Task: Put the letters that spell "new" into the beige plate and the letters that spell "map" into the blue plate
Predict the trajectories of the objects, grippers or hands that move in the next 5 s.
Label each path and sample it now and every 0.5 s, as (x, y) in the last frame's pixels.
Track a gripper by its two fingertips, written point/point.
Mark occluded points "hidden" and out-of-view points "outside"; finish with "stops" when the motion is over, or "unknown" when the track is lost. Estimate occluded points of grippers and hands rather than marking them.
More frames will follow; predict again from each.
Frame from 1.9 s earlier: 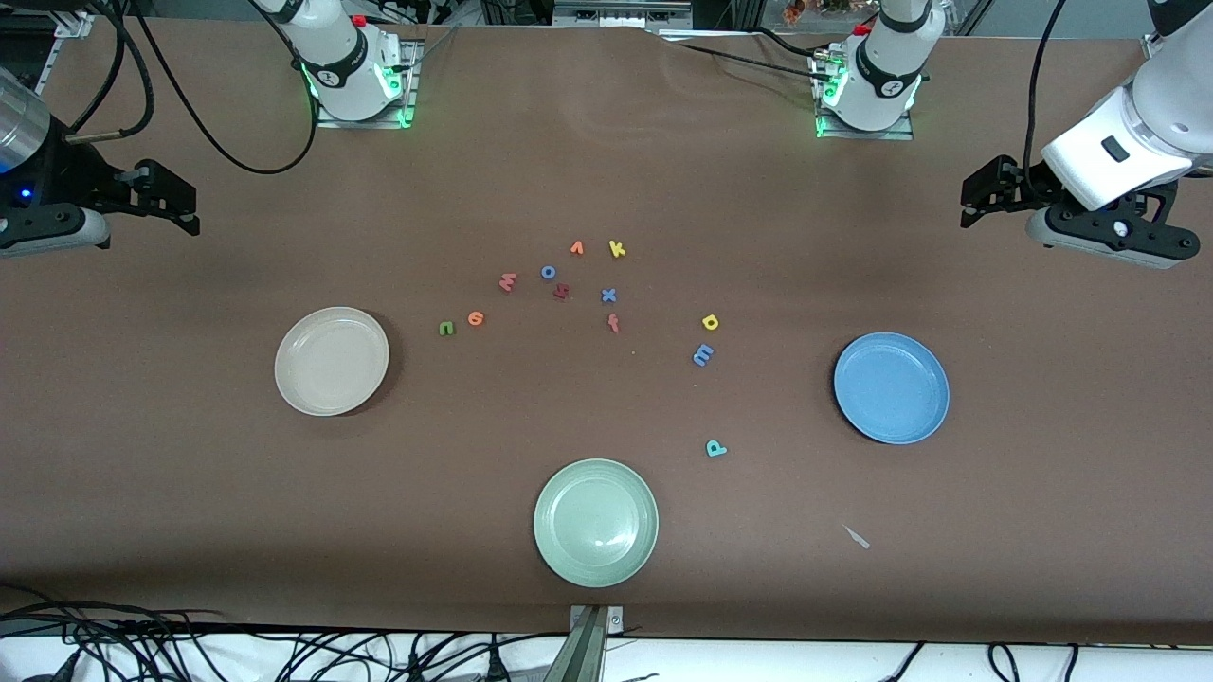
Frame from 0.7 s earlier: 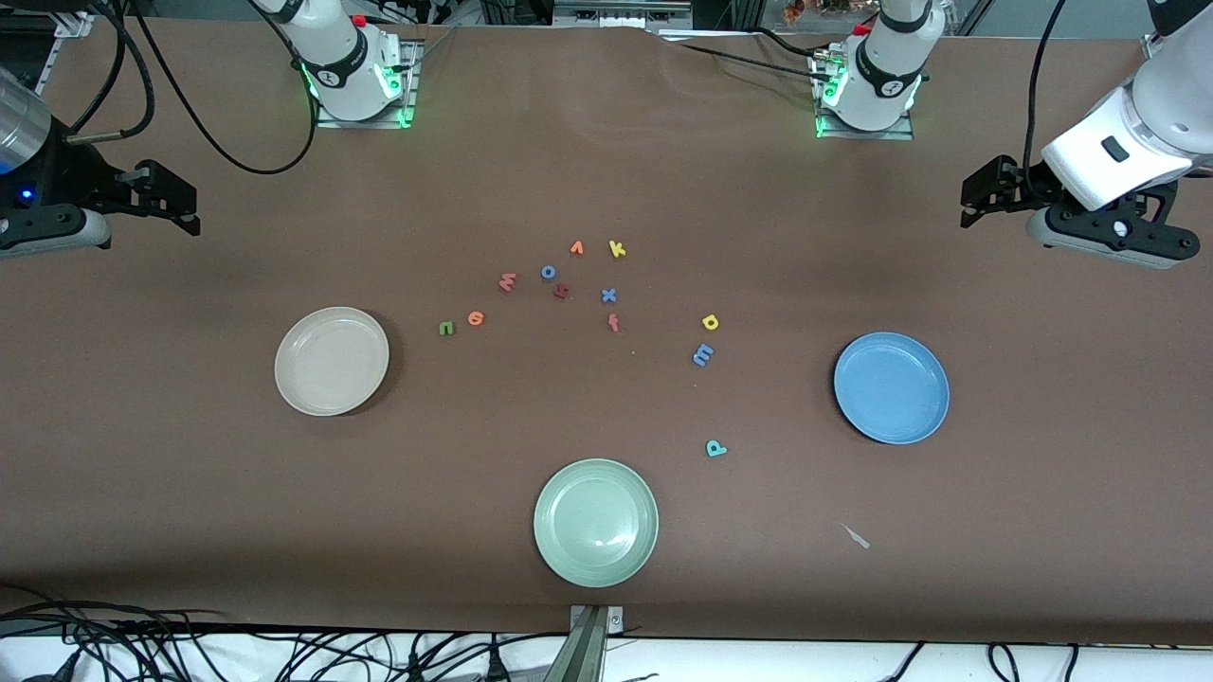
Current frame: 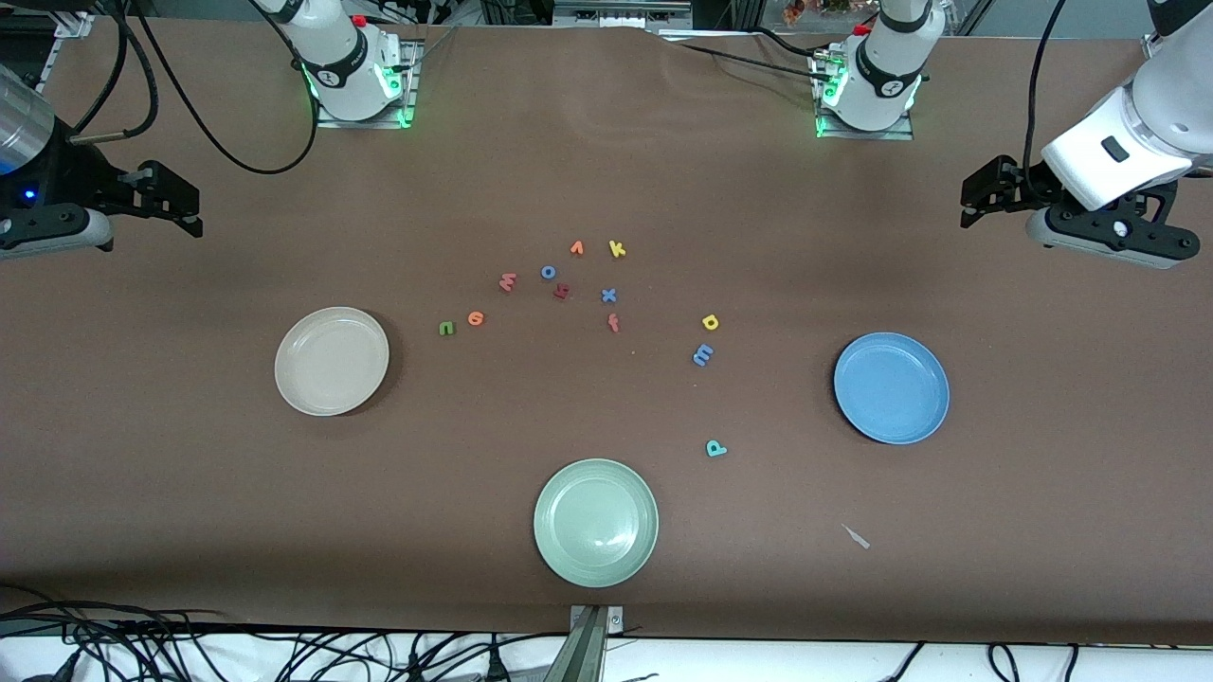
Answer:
robot's left gripper: (966, 220)/(1042, 238) (966, 220)/(1042, 238) (966, 220)/(1042, 238) (960, 219)/(1036, 238) (898, 247)/(967, 271) (790, 335)/(849, 365) (762, 383)/(817, 414) (754, 404)/(793, 447) (716, 406)/(744, 452) (707, 419)/(730, 459) (706, 430)/(723, 460)
robot's right gripper: (114, 244)/(196, 231) (113, 244)/(195, 231) (111, 244)/(193, 232) (114, 244)/(196, 231) (114, 245)/(196, 232) (113, 245)/(195, 232) (113, 245)/(194, 232) (113, 245)/(194, 233) (113, 245)/(195, 232) (103, 245)/(185, 234) (146, 243)/(222, 228)

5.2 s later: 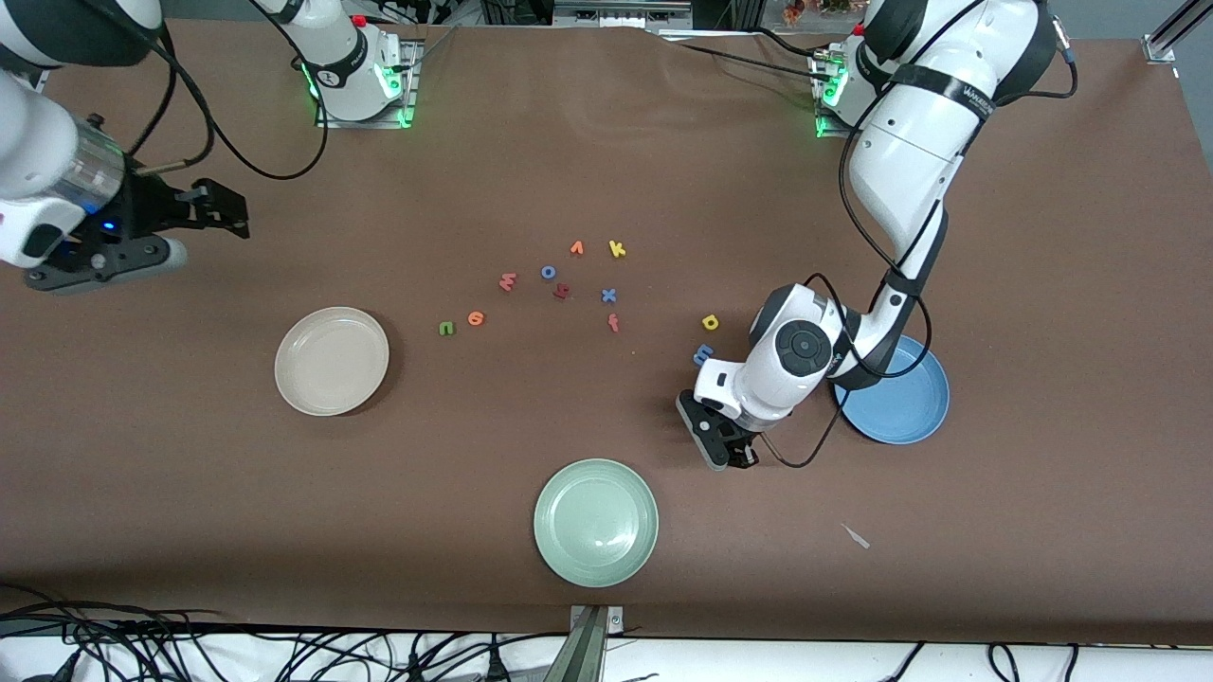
green letter n: (445, 328) (445, 328) (445, 328) hidden hidden hidden hidden hidden hidden (341, 330) (341, 330)
robot's left gripper: (708, 439)/(718, 456) (707, 442)/(715, 456) (731, 434)/(740, 449) (816, 411)/(827, 425) (869, 377)/(881, 390) (873, 371)/(885, 383) (849, 353)/(888, 385) (771, 347)/(823, 361) (687, 346)/(736, 358) (686, 343)/(731, 357) (694, 351)/(709, 356)
robot's right gripper: (173, 250)/(246, 232) (324, 305)/(386, 292) (390, 332)/(442, 320) (410, 345)/(457, 333) (416, 336)/(455, 327) (425, 335)/(448, 329) (413, 332)/(426, 328) (312, 337)/(326, 331) (322, 337)/(351, 327) (424, 321)/(457, 315) (460, 323)/(492, 319)

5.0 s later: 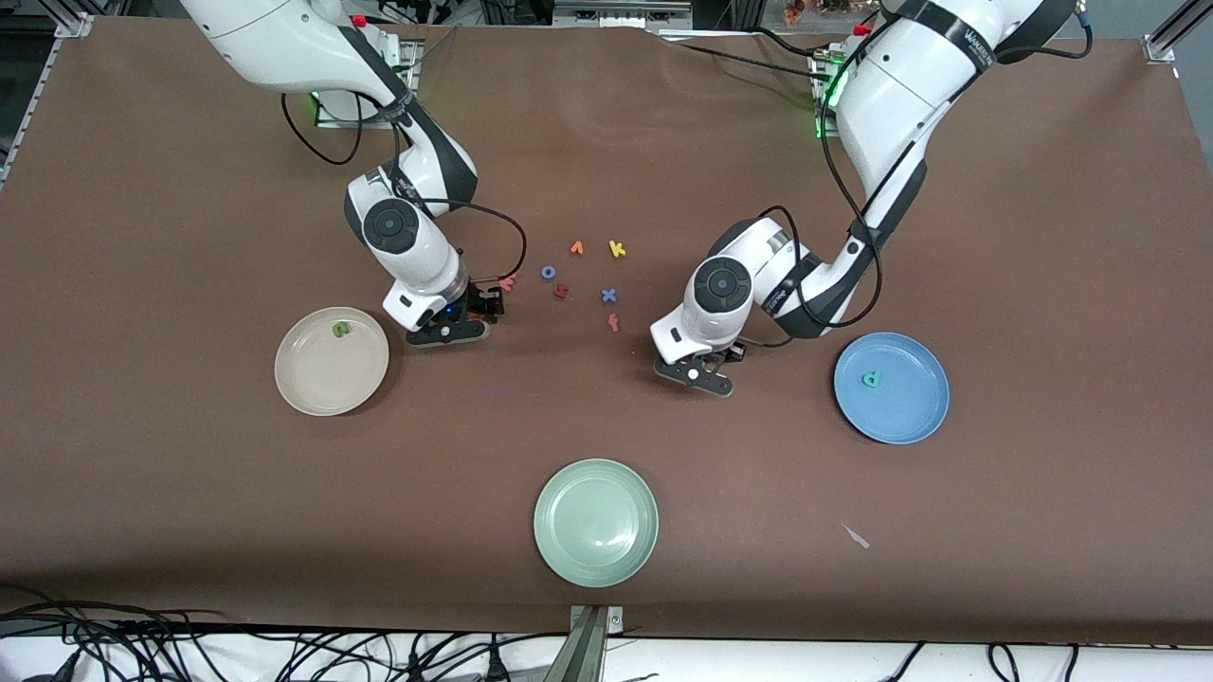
robot's left gripper: (693, 350)/(710, 356) (720, 359)/(734, 363) (831, 355)/(846, 362) (896, 359)/(910, 367) (879, 352)/(915, 376) (832, 344)/(884, 364) (769, 333)/(821, 338) (725, 335)/(775, 327) (701, 327)/(742, 318) (693, 324)/(725, 317) (701, 323)/(716, 320)
robot's right gripper: (460, 323)/(493, 318) (463, 325)/(491, 322) (456, 324)/(470, 322) (352, 348)/(367, 343) (359, 337)/(393, 330) (460, 292)/(491, 292) (483, 280)/(513, 283) (495, 282)/(518, 284) (472, 292)/(487, 293) (339, 323)/(356, 319) (307, 338)/(325, 333)

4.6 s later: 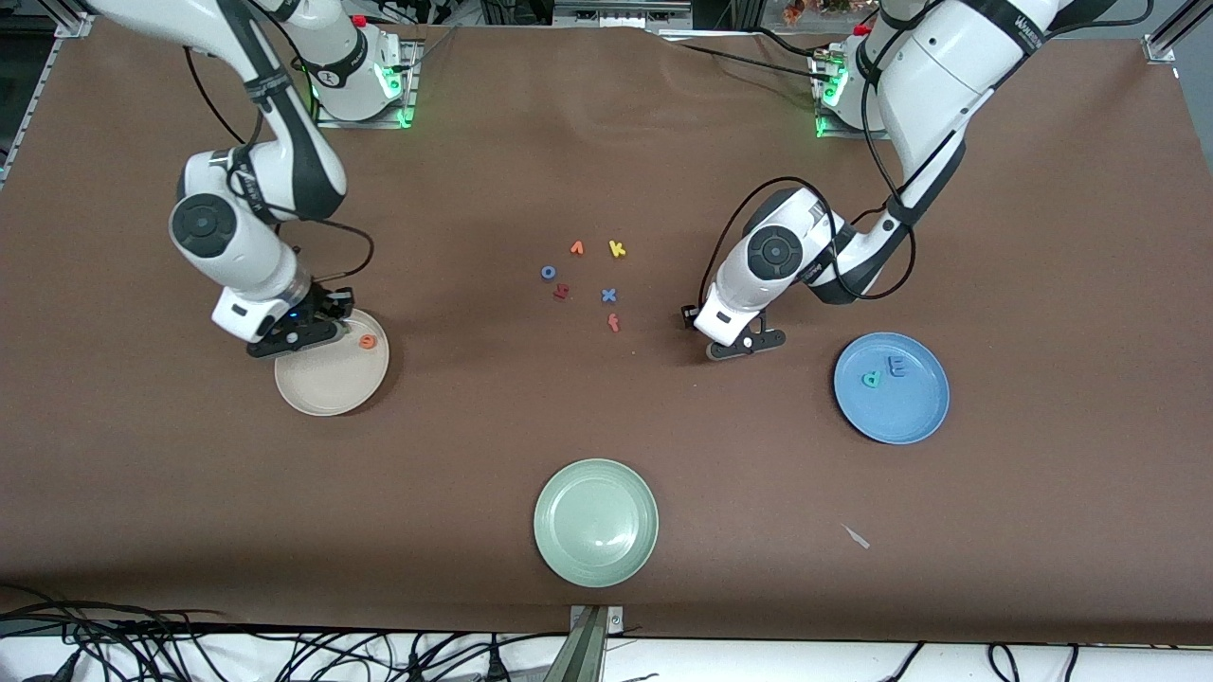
robot's left gripper: (695, 324)/(723, 318) (702, 323)/(717, 320) (755, 320)/(771, 319) (872, 353)/(889, 355) (874, 359)/(904, 365) (863, 355)/(922, 368) (917, 317)/(990, 323) (976, 297)/(1053, 294) (988, 276)/(1061, 271) (987, 261)/(1062, 257) (986, 261)/(1061, 257)
robot's right gripper: (323, 328)/(339, 324) (304, 339)/(327, 332) (277, 338)/(328, 323) (204, 298)/(271, 280) (156, 263)/(231, 245) (140, 265)/(216, 248) (90, 261)/(171, 249) stops

